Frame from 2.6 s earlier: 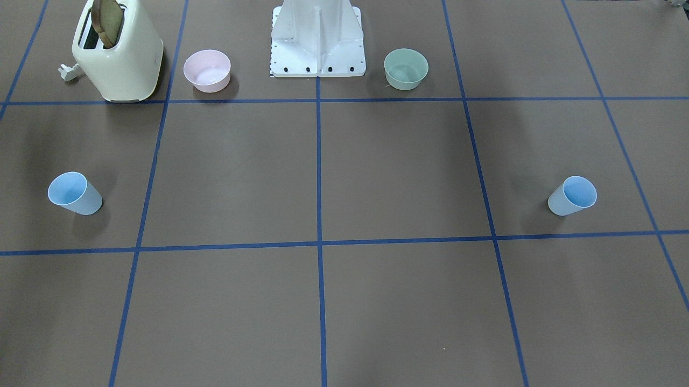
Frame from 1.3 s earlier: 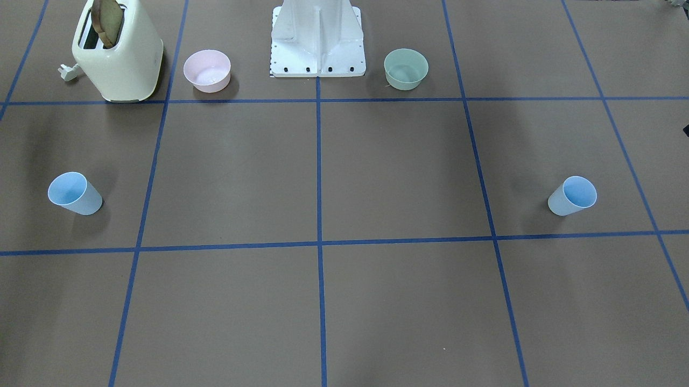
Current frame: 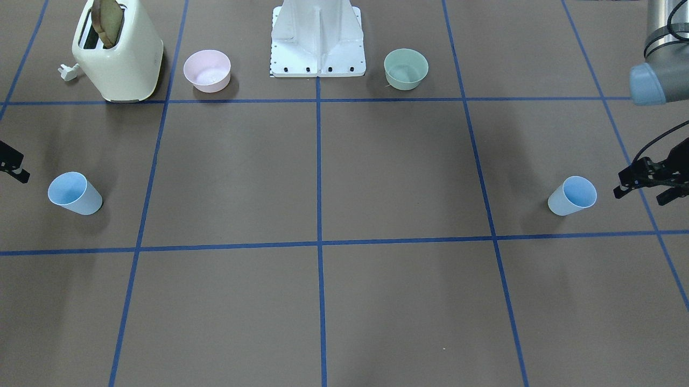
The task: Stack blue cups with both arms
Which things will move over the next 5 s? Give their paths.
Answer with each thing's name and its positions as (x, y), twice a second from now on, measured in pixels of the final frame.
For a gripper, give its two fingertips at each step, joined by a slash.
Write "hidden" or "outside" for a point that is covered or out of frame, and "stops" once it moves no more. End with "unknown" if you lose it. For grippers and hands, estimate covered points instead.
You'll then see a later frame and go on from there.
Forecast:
light blue cup: (572, 197) (572, 197) (572, 197) (572, 197) (572, 197) (572, 197) (572, 197) (572, 197) (573, 197) (560, 196) (541, 195)
robot's left gripper: (658, 201)/(618, 194) (647, 208)/(608, 200) (636, 206)/(599, 199) (630, 205)/(593, 198) (623, 205)/(586, 198) (621, 203)/(584, 196) (618, 201)/(582, 194) (611, 201)/(583, 196) (594, 201)/(586, 199) (583, 199)/(582, 199) (559, 198)/(558, 198)

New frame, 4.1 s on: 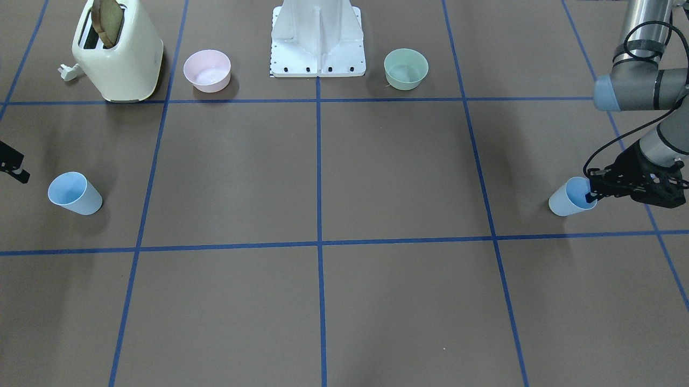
light blue cup: (573, 197) (556, 196) (530, 192) (482, 181) (435, 170) (402, 162) (387, 159) (372, 155) (357, 153) (342, 150) (329, 151)
light blue cup: (74, 193) (74, 193) (74, 193) (74, 193) (74, 193) (74, 193) (74, 193) (76, 194) (82, 199) (89, 203) (100, 211)
robot's left gripper: (590, 200)/(587, 200) (579, 199)/(578, 199) (549, 198)/(548, 198) (489, 191)/(488, 190) (448, 172)/(447, 172) (408, 160)/(407, 160) (393, 157)/(392, 157) (392, 156)/(391, 156) (382, 153)/(381, 153) (359, 148)/(358, 148) (344, 150)/(343, 150)
robot's right gripper: (26, 180)/outside (25, 179)/outside (41, 184)/outside (57, 188)/(14, 194) (63, 190)/(19, 196) (65, 191)/(22, 197) (69, 189)/(26, 196) (72, 190)/(41, 195) (62, 195)/(61, 195) (73, 205)/(72, 205) (83, 214)/(82, 214)

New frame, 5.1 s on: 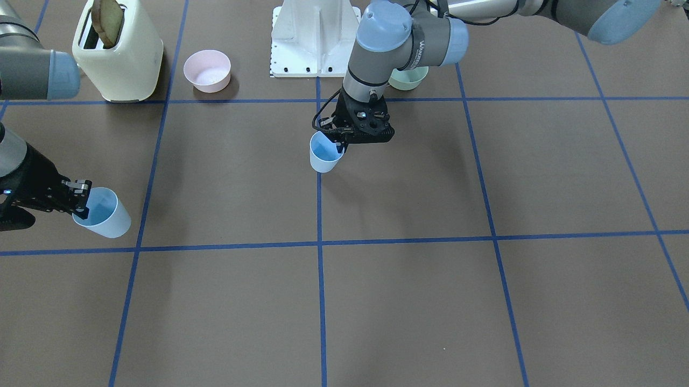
light blue cup: (102, 213) (103, 213) (104, 213) (105, 212) (105, 211) (150, 198) (210, 180) (256, 166) (284, 154) (300, 145) (312, 138)
robot's left gripper: (342, 150)/(341, 150) (337, 151)/(336, 151) (336, 152)/(335, 152) (339, 152)/(331, 152) (349, 143)/(318, 143) (387, 142)/(348, 138) (466, 158)/(425, 150) (546, 163)/(504, 153) (594, 163)/(551, 153) (618, 161)/(575, 151) (620, 162)/(578, 153)
robot's right gripper: (85, 215)/(84, 215) (87, 216)/(85, 216) (88, 215)/(86, 215) (88, 215)/(86, 215) (88, 214)/(86, 214) (109, 203)/(107, 203) (198, 180)/(196, 179) (247, 164)/(246, 164) (276, 151)/(274, 151) (293, 141)/(291, 141) (297, 136)/(296, 136)

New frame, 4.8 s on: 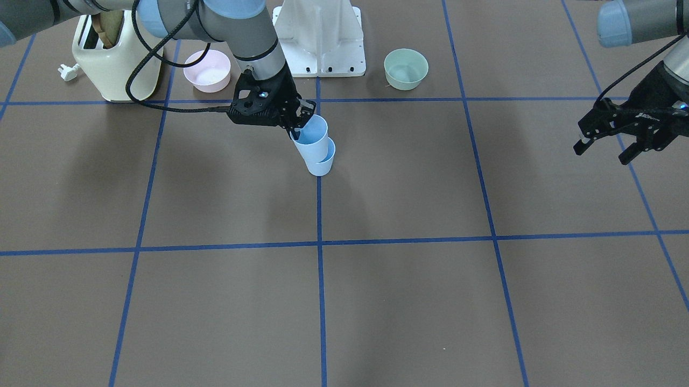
robot's left gripper: (620, 162)/(577, 152) (620, 162)/(578, 153) (621, 162)/(578, 153) (620, 162)/(578, 153) (620, 163)/(578, 154) (620, 163)/(578, 154) (620, 164)/(578, 155) (620, 164)/(578, 155) (620, 164)/(578, 155) (639, 162)/(597, 151) outside/(650, 149)
robot's right gripper: (296, 138)/(294, 138) (301, 133)/(299, 133) (301, 132)/(300, 132) (301, 132)/(300, 132) (300, 135)/(298, 134) (299, 135)/(297, 135) (301, 134)/(299, 134) (316, 129)/(291, 128) (312, 134)/(273, 134) (234, 170)/(189, 173) (111, 195)/(60, 201)

